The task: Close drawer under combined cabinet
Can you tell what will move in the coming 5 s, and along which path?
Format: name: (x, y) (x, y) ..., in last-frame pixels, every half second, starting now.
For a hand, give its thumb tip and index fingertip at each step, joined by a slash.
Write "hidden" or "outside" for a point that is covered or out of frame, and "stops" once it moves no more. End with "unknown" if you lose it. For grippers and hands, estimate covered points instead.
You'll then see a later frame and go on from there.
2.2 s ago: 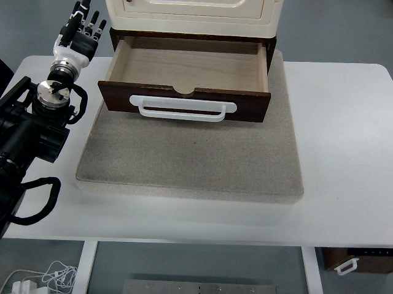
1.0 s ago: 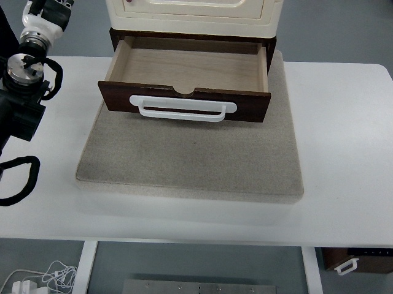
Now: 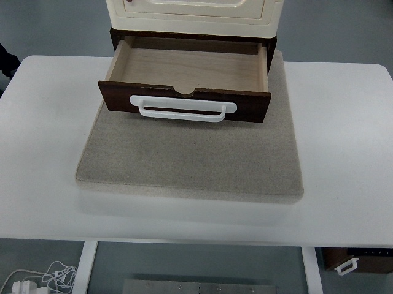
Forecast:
dark wooden drawer with white handle: (186, 80) (186, 80) (186, 80) (186, 80) (186, 80) (187, 78) (188, 76) (189, 72) (190, 68) (191, 64) (191, 62)
black and white five-fingered robot hand: outside outside outside (249, 162)/(316, 109) (187, 204)/(239, 173) (171, 190)/(214, 162) (166, 170)/(204, 142) (170, 155)/(204, 127) (170, 141)/(200, 113) (170, 128)/(197, 96) (167, 118)/(191, 86)

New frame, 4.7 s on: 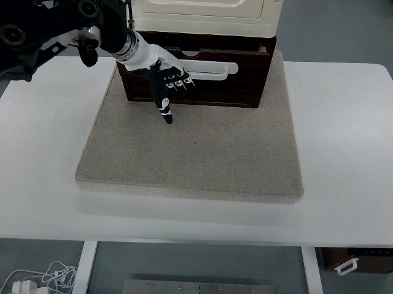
black and white five-fingered robot hand: (170, 123)/(195, 88) (165, 115)/(188, 84) (168, 117)/(190, 83) (167, 109)/(187, 78) (186, 100)/(208, 67) (215, 59)/(242, 34) (239, 14)/(270, 0) outside outside outside (49, 0)/(63, 0)

